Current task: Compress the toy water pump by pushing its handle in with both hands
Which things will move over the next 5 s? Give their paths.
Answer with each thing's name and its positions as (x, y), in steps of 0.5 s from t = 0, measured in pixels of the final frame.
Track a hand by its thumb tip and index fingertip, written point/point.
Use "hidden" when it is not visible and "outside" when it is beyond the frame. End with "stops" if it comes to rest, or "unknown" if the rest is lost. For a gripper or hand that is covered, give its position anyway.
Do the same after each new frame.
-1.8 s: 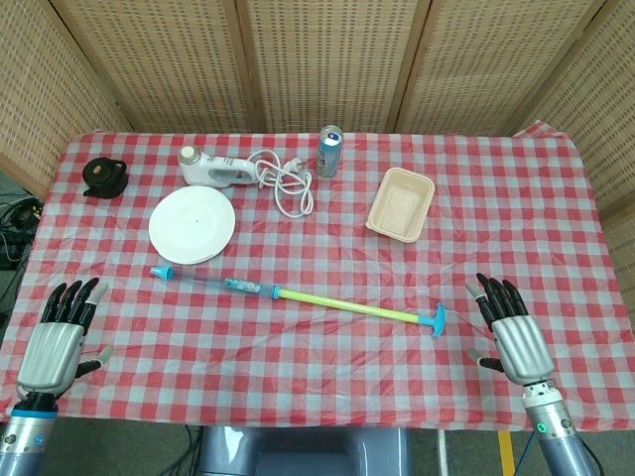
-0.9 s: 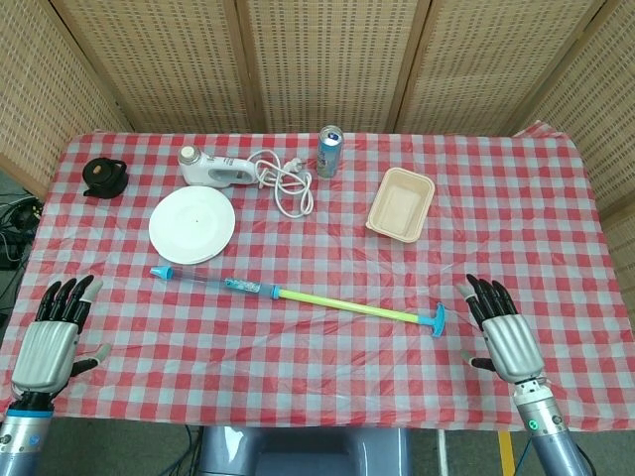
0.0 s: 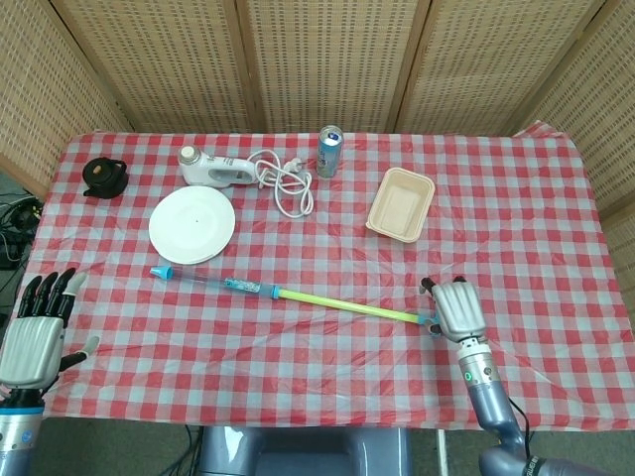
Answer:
blue and green toy water pump: (297, 296) (296, 296) (296, 295) (296, 295) (290, 296) (279, 293) (273, 279) (273, 263) (277, 257) stops
left robot hand: (96, 338)/(84, 274) (97, 338)/(85, 273) (97, 337)/(86, 272) (98, 336)/(87, 272) (99, 336)/(87, 271) (102, 329)/(90, 264) (113, 311)/(106, 244) (128, 288)/(127, 230) (131, 270)/(134, 229) (129, 264)/(132, 228) (135, 260)/(140, 229)
right robot hand: (429, 323)/(422, 292) (422, 324)/(418, 298) (417, 325)/(415, 303) (417, 325)/(416, 306) (412, 322)/(412, 304) (403, 314)/(402, 296) (402, 299)/(401, 281) (406, 285)/(406, 268) (410, 280)/(409, 263) stops

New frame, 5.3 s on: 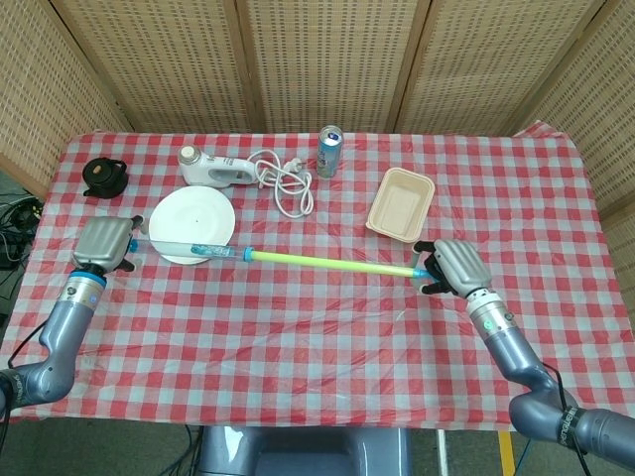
blue and green toy water pump: (279, 259) (279, 261) (282, 264) (289, 269) (296, 275) (301, 281) (303, 286) (303, 288) (308, 300) (311, 307) (311, 307)
left robot hand: (140, 261)/(145, 232) (142, 260)/(146, 239) (151, 264)/(155, 243) (173, 271)/(177, 250) (198, 276)/(202, 256) (215, 280)/(220, 262) (223, 286)/(229, 267) (225, 289)/(231, 270) (222, 300)/(233, 261) (206, 303)/(220, 246) (163, 318)/(168, 257)
right robot hand: (415, 282)/(413, 265) (415, 283)/(413, 267) (410, 284)/(408, 267) (400, 287)/(397, 270) (390, 292)/(386, 276) (382, 300)/(376, 284) (376, 305)/(370, 289) (374, 307)/(368, 291) (388, 312)/(372, 274) (407, 313)/(390, 251) (441, 316)/(433, 251)

